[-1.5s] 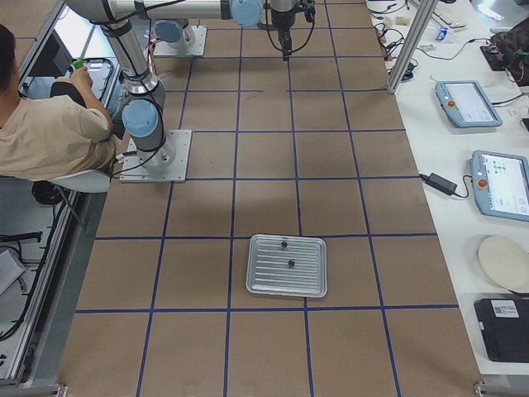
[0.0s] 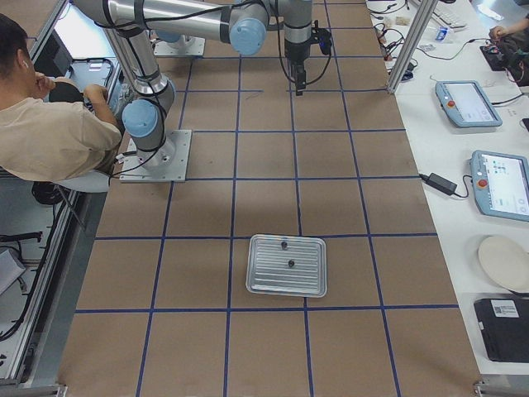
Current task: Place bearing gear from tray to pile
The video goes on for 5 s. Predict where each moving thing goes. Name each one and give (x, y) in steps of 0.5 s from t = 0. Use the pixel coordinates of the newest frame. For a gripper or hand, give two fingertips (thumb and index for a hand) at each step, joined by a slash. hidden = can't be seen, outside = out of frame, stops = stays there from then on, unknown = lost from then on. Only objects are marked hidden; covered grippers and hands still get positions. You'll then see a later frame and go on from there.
seated person's left hand: (50, 85)/(54, 81) (44, 85)/(48, 80) (39, 84)/(42, 80) (35, 82)/(37, 77) (33, 77)/(32, 71) outside outside outside outside outside outside
seated person's right hand: (86, 90)/(92, 85) (85, 90)/(91, 85) (85, 90)/(91, 85) (84, 90)/(91, 85) (84, 90)/(89, 85) (76, 78)/(79, 73) (68, 66)/(69, 60) (65, 59)/(65, 53) (69, 59)/(69, 54) stops
robot's right gripper: (296, 84)/(301, 102) (297, 148)/(308, 169) (294, 207)/(305, 230) (290, 232)/(298, 257) (289, 245)/(295, 270) (289, 249)/(295, 273) (292, 254)/(297, 277) (291, 256)/(296, 275) (293, 261)/(295, 270) (301, 249)/(303, 256) (318, 191)/(321, 197)

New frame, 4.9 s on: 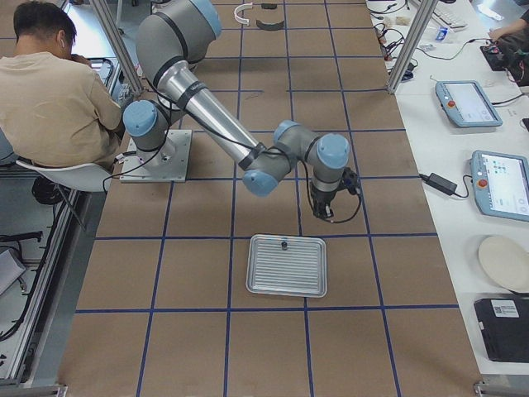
robot's left gripper: outside outside outside outside outside (279, 1)/(282, 12) (274, 42)/(278, 53) (274, 65)/(276, 77) (271, 71)/(272, 83) (271, 76)/(271, 82) (279, 70)/(279, 73)
robot's right gripper: (317, 209)/(319, 214) (312, 136)/(314, 140) (290, 89)/(290, 93) (276, 74)/(276, 78) (275, 72)/(275, 78) (292, 73)/(296, 87) (303, 108)/(314, 123) (294, 169)/(312, 185) (274, 223)/(295, 238) (269, 238)/(291, 251) (273, 237)/(294, 250)

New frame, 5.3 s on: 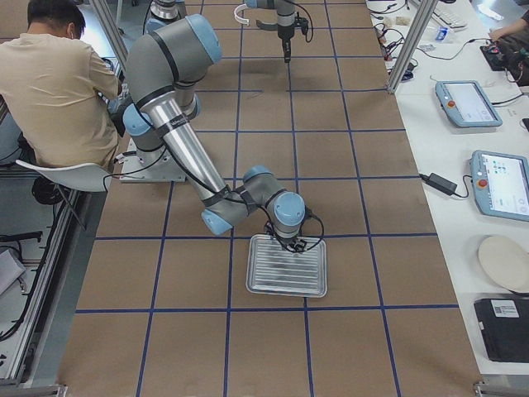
robot's left gripper: (287, 56)/(287, 59) (285, 27)/(286, 29) (278, 7)/(278, 10) (275, 7)/(275, 10) (275, 3)/(275, 11) outside/(277, 7) outside outside outside outside (279, 13)/(280, 25)
robot's right gripper: (274, 238)/(294, 250) (276, 239)/(293, 250) (277, 240)/(292, 249) (281, 243)/(287, 247) (287, 238)/(292, 242) (303, 196)/(308, 200) (301, 131)/(304, 135) (282, 86)/(284, 89) (269, 76)/(270, 79) (276, 74)/(276, 84) (294, 74)/(296, 89)

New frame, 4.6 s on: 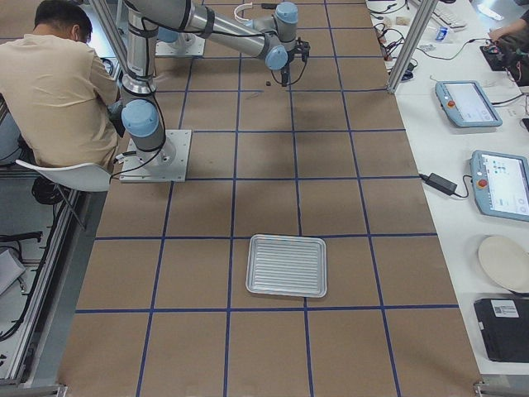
small black bearing gear: (268, 84) (268, 84) (268, 84) (268, 84) (268, 84) (268, 84) (269, 78) (271, 58) hidden hidden hidden
robot's left gripper: outside (280, 24)/(281, 36) (277, 63)/(278, 76) (272, 74)/(273, 87) (267, 74)/(267, 87) (266, 79)/(266, 85) (270, 77)/(270, 80) (272, 61)/(273, 64) (272, 25)/(273, 28) (271, 2)/(271, 5) (272, 7)/(272, 9)
robot's right gripper: (282, 73)/(282, 85) (294, 72)/(296, 87) (284, 61)/(285, 77) (286, 57)/(290, 73) (286, 50)/(290, 66) (287, 52)/(290, 67) (288, 54)/(291, 69) (290, 52)/(293, 67) stops

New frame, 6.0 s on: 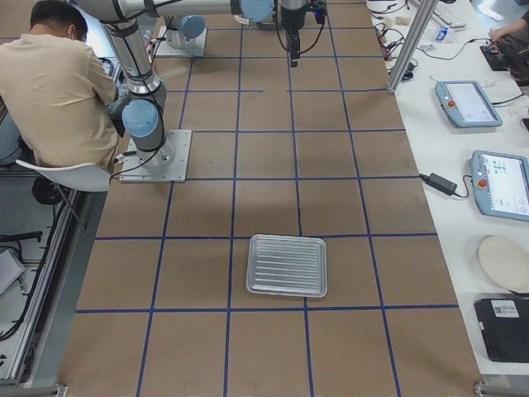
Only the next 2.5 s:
robot's left gripper: outside/(274, 7) outside outside outside stops

